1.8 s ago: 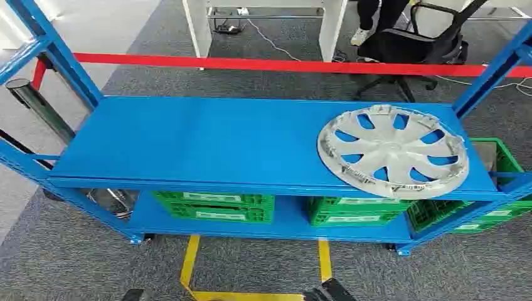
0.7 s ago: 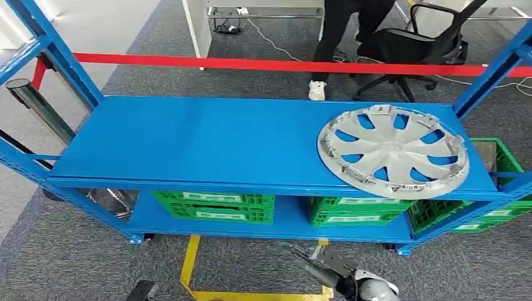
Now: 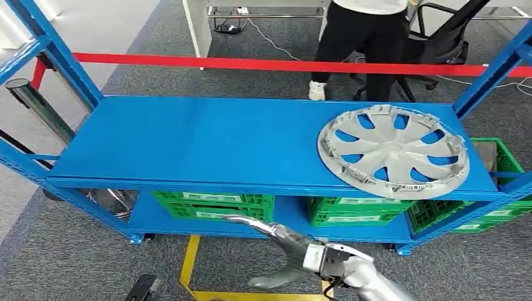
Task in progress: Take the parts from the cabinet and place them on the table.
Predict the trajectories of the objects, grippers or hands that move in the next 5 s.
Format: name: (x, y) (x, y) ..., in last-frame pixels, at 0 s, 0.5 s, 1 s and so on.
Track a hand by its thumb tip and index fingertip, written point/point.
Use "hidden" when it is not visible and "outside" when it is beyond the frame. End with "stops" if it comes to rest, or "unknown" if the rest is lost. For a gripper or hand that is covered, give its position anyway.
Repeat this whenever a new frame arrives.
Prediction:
right robot hand: (249, 283)/(224, 218) (222, 290)/(213, 217) (227, 266)/(221, 214) (231, 242)/(229, 211) (243, 245)/(230, 214) (253, 244)/(231, 212) (260, 231)/(237, 199) (270, 218)/(249, 184) (286, 211)/(265, 175) (308, 206)/(288, 169) (326, 204)/(309, 165)

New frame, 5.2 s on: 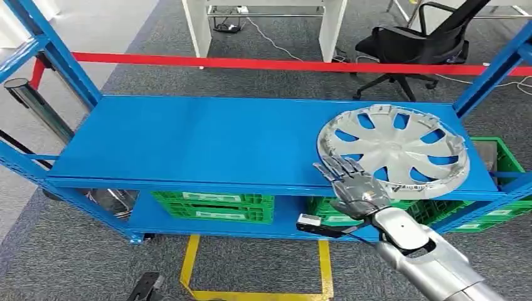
silver wheel cover: (393, 151) (393, 151) (393, 151) (393, 151) (393, 151) (393, 151) (393, 151) (393, 151) (380, 147) (353, 139) (317, 127)
right robot hand: (332, 203)/(314, 165) (337, 201)/(322, 161) (351, 197)/(337, 164) (358, 194)/(344, 165) (362, 190)/(346, 166) (364, 188)/(347, 167) (363, 186)/(345, 168) (363, 185)/(344, 169) (361, 183)/(345, 169) (354, 182)/(341, 168) (342, 196)/(323, 185)

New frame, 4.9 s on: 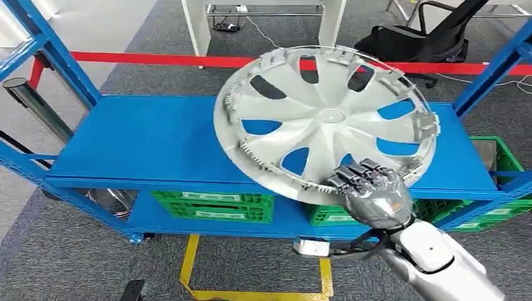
silver wheel cover: (327, 125) (277, 137) (256, 143) (255, 145) (258, 143) (263, 136) (274, 136) (269, 138) (269, 138) (277, 134) (291, 128)
right robot hand: (346, 192)/(328, 180) (326, 212)/(303, 204) (316, 221)/(292, 213) (315, 224)/(291, 215) (318, 224)/(293, 215) (321, 222)/(297, 213) (327, 220)/(303, 210) (325, 222)/(302, 212) (326, 222)/(303, 212) (330, 219)/(307, 208) (334, 214)/(313, 202)

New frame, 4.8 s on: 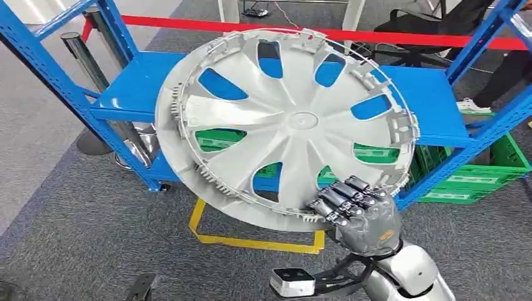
silver wheel cover: (287, 130) (299, 126) (306, 129) (311, 127) (307, 128) (302, 129) (301, 131) (303, 131) (309, 128) (328, 127) (337, 126)
right robot hand: (333, 215)/(311, 204) (336, 211)/(315, 199) (341, 214)/(319, 203) (343, 215)/(322, 202) (342, 217)/(321, 205) (342, 219)/(320, 208) (344, 222)/(322, 211) (348, 224)/(326, 213) (357, 227)/(338, 214) (371, 227)/(357, 212) (374, 225)/(365, 208)

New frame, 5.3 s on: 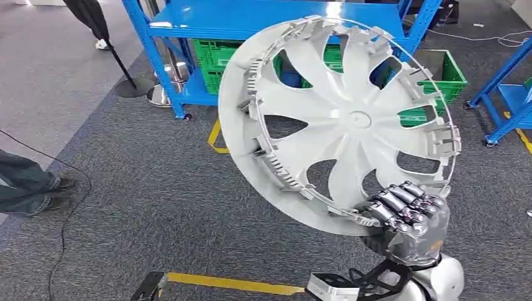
silver wheel cover: (339, 126) (339, 127) (340, 127) (332, 130) (331, 129) (326, 131) (335, 131) (336, 132) (344, 130) stops

